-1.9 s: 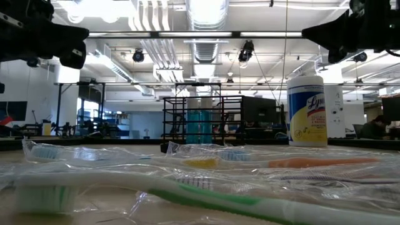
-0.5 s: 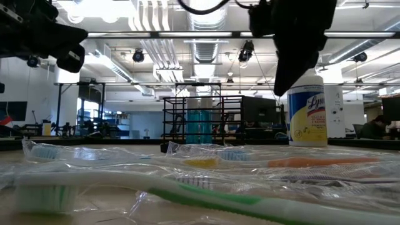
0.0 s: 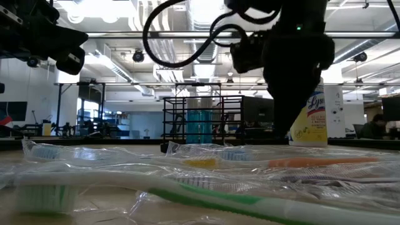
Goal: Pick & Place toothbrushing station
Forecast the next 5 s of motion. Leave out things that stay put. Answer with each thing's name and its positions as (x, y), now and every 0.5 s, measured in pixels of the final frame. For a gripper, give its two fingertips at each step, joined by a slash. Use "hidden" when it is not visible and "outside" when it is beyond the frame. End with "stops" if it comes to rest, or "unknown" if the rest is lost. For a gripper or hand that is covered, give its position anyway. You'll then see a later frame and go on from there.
wrapped green and white toothbrush: (298, 149) (298, 149) (295, 137) (272, 82) (265, 28) (283, 6) (303, 17) (319, 26) hidden hidden (233, 39)
robot's left gripper: (84, 43)/(82, 41) (84, 43)/(82, 42) (84, 47)/(82, 46) (84, 50)/(83, 49) (84, 50)/(83, 49) (84, 51)/(83, 50) (84, 51)/(83, 50) (84, 51)/(83, 50) (87, 53)/(86, 52) stops
robot's right gripper: (279, 137)/(279, 137) (277, 170)/(278, 164) (276, 144)/(276, 144) (232, 63)/(232, 63) outside outside outside (318, 2)/(317, 3) outside outside (231, 27)/(231, 28)

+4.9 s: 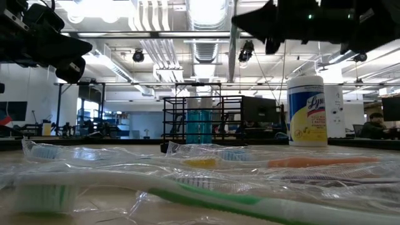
wrapped green and white toothbrush: (234, 34) (228, 67) (227, 82) (226, 97) stops
robot's right gripper: (232, 22)/(232, 23) (225, 55)/(226, 56) (224, 79)/(225, 79) (224, 91)/(224, 91) (224, 86)/(227, 90) (230, 70)/(234, 78) (269, 38)/(270, 49) (296, 54)/(294, 71) (258, 91)/(261, 100) (229, 109)/(234, 114) (238, 164)/(241, 160)

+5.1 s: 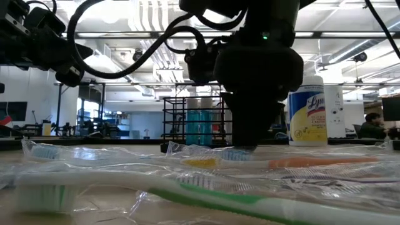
wrapped green and white toothbrush: (228, 99) (228, 99) (228, 99) (228, 99) (228, 99) (229, 99) (234, 99) (236, 99) stops
wrapped purple toothbrush: (292, 153) (291, 153) (289, 153) (289, 153) (289, 153) (283, 142) (286, 58) (305, 36) (327, 34) (336, 43) hidden
robot's right gripper: (240, 165)/(242, 161) (247, 134)/(247, 132) (246, 133)/(244, 133) (239, 151)/(238, 150) (244, 168)/(242, 165) (237, 156)/(237, 155) (247, 48)/(247, 48) outside (311, 9)/(311, 9) (321, 21)/(321, 21) outside

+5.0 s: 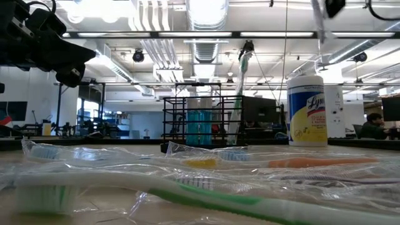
wrapped purple toothbrush: hidden hidden (229, 28) (226, 61) (226, 76) (226, 90) (225, 96) stops
robot's left gripper: (90, 60)/(89, 60) (90, 60)/(89, 60) (90, 61)/(89, 61) (90, 62)/(89, 61) (90, 62)/(89, 61) (91, 63)/(90, 62) (92, 60)/(91, 59) (93, 53)/(92, 53) (96, 62)/(96, 61) (76, 90)/(56, 77) (51, 136)/(1, 126)
robot's right gripper: outside outside outside (221, 38)/(221, 38) (218, 69)/(218, 69) (218, 75)/(218, 76) (222, 74)/(224, 78) (235, 18)/(237, 26) (236, 16)/(235, 24) outside/(233, 5) outside

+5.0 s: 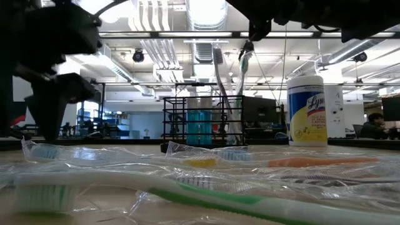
wrapped blue and white toothbrush: (107, 158) (109, 158) (118, 155) (131, 128) (144, 82) (148, 66) (148, 64) (150, 71) (139, 71) (138, 44) (172, 16)
robot's left gripper: (51, 136)/(1, 126) (71, 152)/(31, 154) (63, 153)/(52, 153) (68, 118)/(67, 118) (93, 69)/(93, 69) (100, 60)/(100, 60) (101, 59)/(101, 60) (102, 56)/(101, 56) (100, 16)/(89, 11) outside outside
robot's right gripper: outside outside/(222, 3) outside/(222, 3) (220, 0)/(216, 11) (173, 34)/(175, 47) (146, 55)/(156, 64) (143, 66)/(149, 70) (148, 71)/(149, 72) (140, 73)/(140, 73) (133, 37)/(134, 37) outside

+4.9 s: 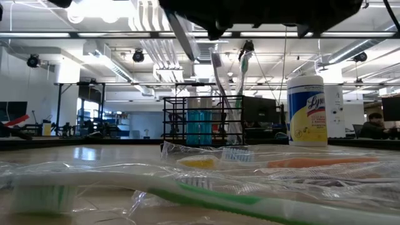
wrapped blue and white toothbrush: (172, 16) (172, 13) (172, 9) (168, 7) (149, 9) (129, 12) (102, 26) (98, 19) (122, 14) (162, 39) (175, 76)
robot's left gripper: outside outside outside outside outside outside (92, 10)/(92, 9) (87, 12)/(87, 11) outside (160, 35)/(160, 35) (177, 62)/(176, 61)
robot's right gripper: (164, 0)/(164, 1) outside outside outside outside outside outside outside outside outside outside

